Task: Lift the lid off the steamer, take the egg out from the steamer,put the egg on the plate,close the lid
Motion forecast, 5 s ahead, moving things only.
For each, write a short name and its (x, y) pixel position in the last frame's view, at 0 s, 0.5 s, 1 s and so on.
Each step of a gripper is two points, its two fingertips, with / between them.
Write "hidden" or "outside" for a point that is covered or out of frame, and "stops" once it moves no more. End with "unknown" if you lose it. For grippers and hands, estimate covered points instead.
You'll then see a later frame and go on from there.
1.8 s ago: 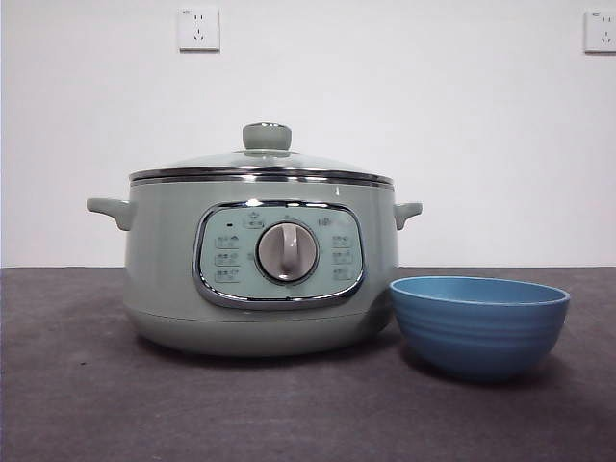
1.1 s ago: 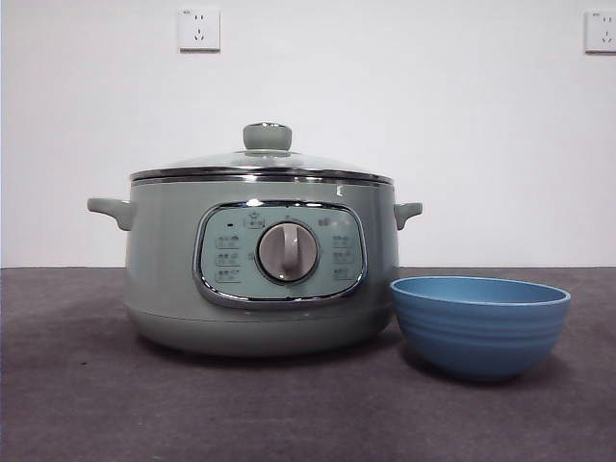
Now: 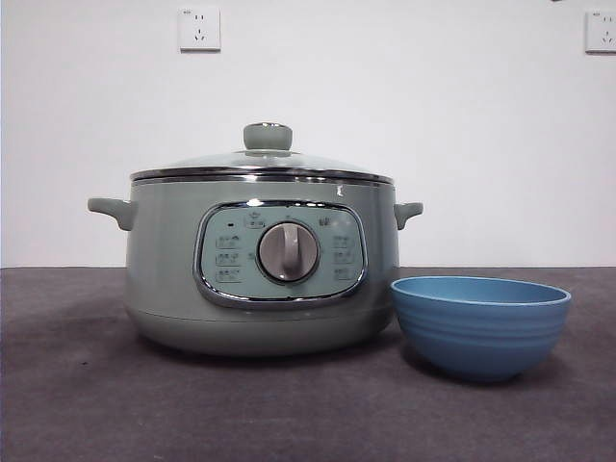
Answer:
glass lid with green knob: (262, 162) (262, 162) (262, 162) (262, 162) (262, 162) (262, 162) (257, 99) (254, 54) hidden hidden hidden
left gripper: outside outside (234, 96)/(295, 65) (238, 132)/(300, 111) (242, 150)/(297, 140) (244, 151)/(292, 145) (238, 76)/(285, 69) (234, 23)/(281, 15) outside outside outside
right gripper: outside (534, 0)/(551, 10) (535, 0)/(551, 10) (539, 0)/(555, 14) (541, 0)/(557, 16) (541, 0)/(557, 16) (536, 0)/(553, 12) (464, 0)/(492, 33) (298, 67)/(357, 114) (220, 203)/(286, 211) (238, 263)/(277, 262)

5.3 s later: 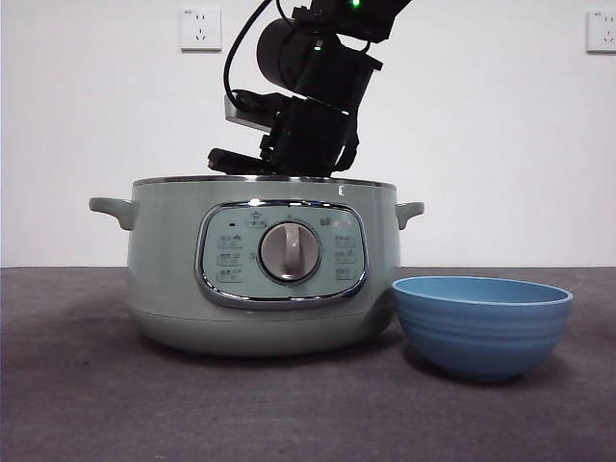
glass lid with green knob: hidden hidden hidden hidden hidden (248, 97) (269, 144) (266, 157) (260, 159) (267, 159) (270, 165)
brown egg: hidden (394, 12) (470, 220) (457, 297) hidden hidden hidden hidden hidden hidden hidden
left gripper: outside outside outside outside outside (234, 62)/(282, 56) (255, 121)/(303, 118) (250, 136)/(298, 135) (245, 141)/(293, 139) (251, 141)/(298, 138) (255, 149)/(300, 144)
right gripper: (243, 260)/(274, 258) (368, 7)/(410, 12) (446, 225)/(492, 217) (436, 314)/(476, 309) (439, 342)/(479, 337) outside outside outside outside outside outside

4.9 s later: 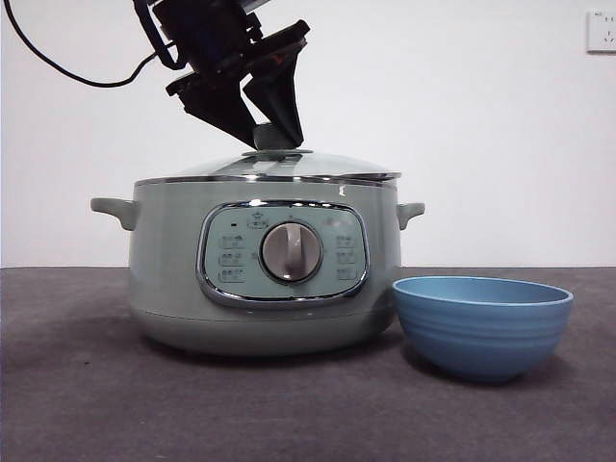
left gripper: (256, 149)/(300, 144) (252, 148)/(298, 144) (248, 148)/(295, 144) (244, 148)/(290, 146) (235, 151)/(290, 146) (225, 153)/(292, 143) outside outside outside outside outside

